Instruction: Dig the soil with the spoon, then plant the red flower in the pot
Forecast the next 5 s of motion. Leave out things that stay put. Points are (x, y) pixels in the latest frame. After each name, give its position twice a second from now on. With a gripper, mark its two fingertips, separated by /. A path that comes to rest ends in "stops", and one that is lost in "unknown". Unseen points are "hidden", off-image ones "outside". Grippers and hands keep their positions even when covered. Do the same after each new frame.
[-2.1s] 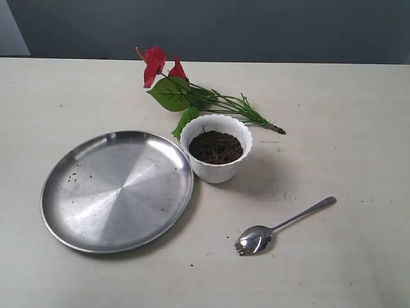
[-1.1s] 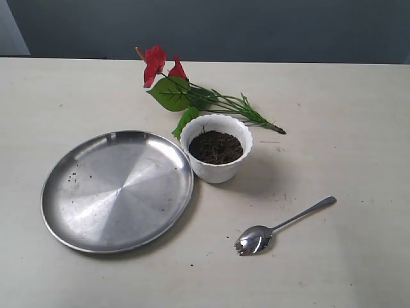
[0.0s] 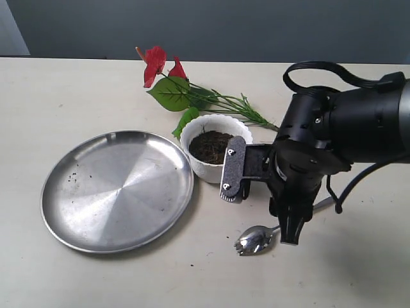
metal spoon: (281, 227) (281, 227) (281, 227) (280, 225) hidden hidden hidden (265, 96) (264, 103) (261, 114) (255, 123)
robot's right gripper: (286, 213)/(287, 179) (284, 226)/(284, 194) (286, 233)/(286, 213) (281, 233)/(280, 204) (287, 227)/(286, 224) (312, 193)/(312, 191) (301, 107)/(301, 105) (247, 103)/(246, 102) (258, 107)/(257, 105) (269, 106)/(268, 105) (269, 119)/(268, 117)

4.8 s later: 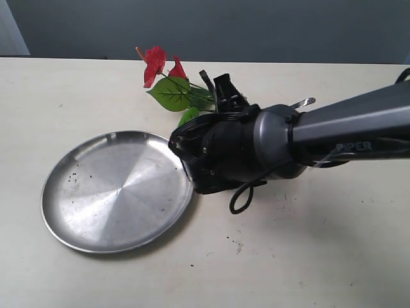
metal spoon: (255, 123) hidden hidden hidden (133, 174) (126, 179) (121, 182) stops
robot's right gripper: (253, 125)/(252, 123) (248, 109)/(248, 107) (159, 130)/(160, 129) (114, 164)/(116, 163) (127, 173)/(128, 171) (118, 168)/(119, 166) (112, 169)/(120, 160) (158, 104)/(166, 94) (225, 63)/(234, 57) (213, 100)/(230, 83) (212, 114)/(228, 98)

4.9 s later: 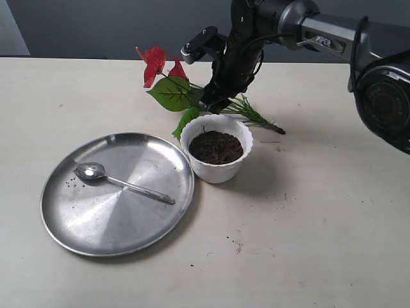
red flower with green leaves: (195, 94) (195, 97) (195, 94) (195, 94) (195, 94) (195, 94) (196, 94) (203, 85) (225, 30) (263, 6) (239, 25)
robot's right gripper: (211, 112)/(228, 96) (224, 113)/(230, 106) (232, 79)/(233, 78) (232, 92)/(239, 86) (227, 99)/(240, 90) (216, 109)/(228, 96) (219, 110)/(233, 95) (228, 112)/(230, 110) (247, 37)/(250, 35) (265, 13)/(269, 11) (245, 25)/(249, 24)

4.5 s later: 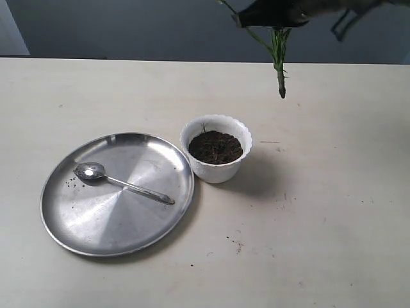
red flower with green leaves: (263, 6) (239, 25) (215, 44) (196, 59) (197, 63) (196, 69) (195, 67) (198, 67) (198, 63) (200, 52) (201, 48)
white pot of soil: (216, 148) (216, 148) (216, 148) (216, 149) (221, 152) (224, 157) (220, 160) (224, 162) stops
robot's right gripper: (265, 13)/(269, 11) (245, 25)/(249, 24) (212, 80)/(215, 78) (207, 99)/(210, 97) (208, 114)/(210, 112) (216, 105)/(219, 103) (218, 100)/(221, 98) (222, 102)/(225, 99) (225, 95)/(228, 93) (213, 89)/(217, 86) (232, 83)/(236, 81)

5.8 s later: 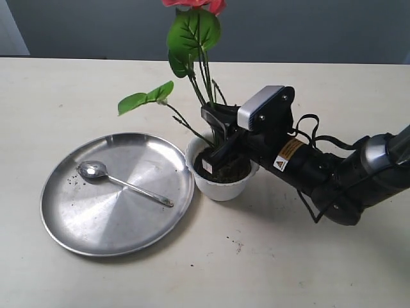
red flower with green leaves: (189, 72) (178, 77) (179, 81) (177, 82) (152, 89) stops
robot's right gripper: (204, 112)/(207, 110) (195, 118)/(198, 116) (203, 128)/(205, 125) (203, 128)/(206, 125) (194, 140)/(220, 118) (223, 135)/(254, 110) (294, 144)/(297, 141) (363, 99)/(362, 99) outside outside outside

